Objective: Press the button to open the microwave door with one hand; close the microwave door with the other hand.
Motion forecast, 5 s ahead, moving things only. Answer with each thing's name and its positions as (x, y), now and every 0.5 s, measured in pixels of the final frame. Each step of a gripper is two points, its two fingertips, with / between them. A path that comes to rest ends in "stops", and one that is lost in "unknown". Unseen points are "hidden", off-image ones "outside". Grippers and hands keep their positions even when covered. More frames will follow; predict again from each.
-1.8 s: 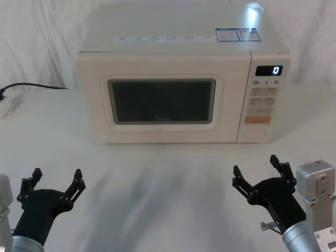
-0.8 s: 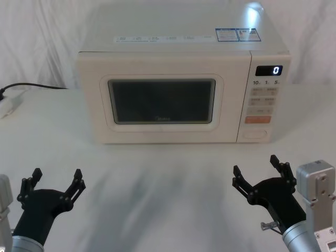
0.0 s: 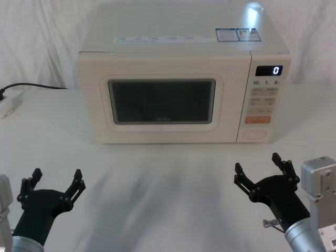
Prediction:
robot's right gripper: (237, 160)/(273, 152) (241, 151)/(278, 144) (247, 155)/(284, 150) (255, 156)/(283, 153) (264, 156)/(275, 155) (268, 157)/(269, 157) (257, 150)/(258, 150) (256, 143)/(257, 143) (254, 141)/(255, 141) (251, 137)/(252, 136) (252, 132)/(253, 132)

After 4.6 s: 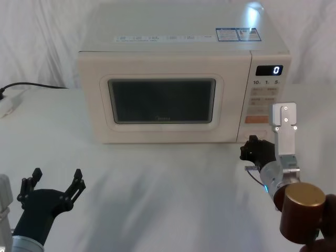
cream microwave door with dark window: (165, 97) (165, 97) (165, 97) (165, 97) (165, 97) (165, 97) (165, 97) (165, 97) (162, 115) (143, 142) (125, 154)
robot's right gripper: (250, 135)/(251, 135) (253, 132)/(254, 132) (256, 132)/(256, 132) (256, 132)/(256, 132) (255, 131)/(256, 131) (255, 131)/(256, 131) (255, 130)/(256, 130) (255, 129)/(256, 129) (256, 128)/(257, 128) (256, 128)/(256, 128) (249, 129)/(250, 129)

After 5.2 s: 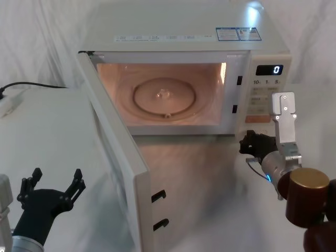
robot's left gripper: (37, 169)/(75, 169) (37, 169)/(75, 169) (37, 169)/(75, 169) (37, 169)/(75, 169) (37, 169)/(75, 169) (37, 169)/(75, 169) (37, 169)/(75, 169) (37, 169)/(75, 169) (41, 165)/(79, 166) (41, 156)/(79, 159) (34, 158)/(61, 161)
robot's right gripper: (248, 130)/(248, 130) (238, 134)/(247, 133) (235, 140)/(259, 134) (262, 142)/(297, 136) (274, 149)/(311, 148) (278, 151)/(314, 152) (287, 152)/(323, 153) stops

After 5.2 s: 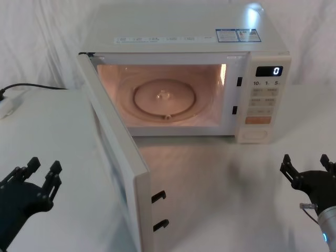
cream microwave door with dark window: (121, 155) (121, 155) (122, 155) (125, 154) (135, 149) (145, 142) (153, 134) (160, 124) (164, 116) (166, 109) (166, 106)
robot's left gripper: (36, 158)/(55, 160) (48, 155)/(50, 155) (81, 145)/(82, 145) (116, 140)/(117, 141) (130, 137)/(131, 138) (146, 123)/(147, 123) (155, 111)/(156, 112) (156, 99)/(157, 99) (173, 92)/(174, 92) (175, 85)/(176, 86) (177, 81)/(178, 81)

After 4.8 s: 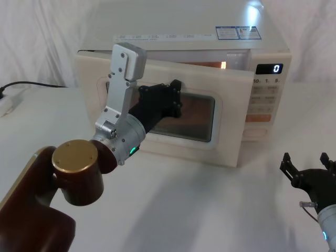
cream microwave door with dark window: (166, 107) (165, 105) (165, 103) (165, 101) (166, 100) (166, 98) stops
robot's left gripper: (177, 82)/(178, 82) (177, 79)/(178, 80) (176, 77)/(177, 78) (174, 75)/(175, 75) (172, 71)/(173, 72) (175, 70)/(176, 70) (176, 70)/(177, 70) (176, 69)/(177, 70) (175, 69)/(176, 69) (180, 72)/(181, 72) (159, 77)/(173, 82)

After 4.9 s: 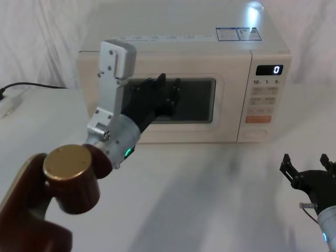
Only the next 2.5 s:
robot's left gripper: (164, 75)/(176, 79) (130, 95)/(157, 105) (88, 120)/(123, 129) (77, 143)/(112, 149) (72, 156)/(107, 161) (71, 157)/(106, 161)

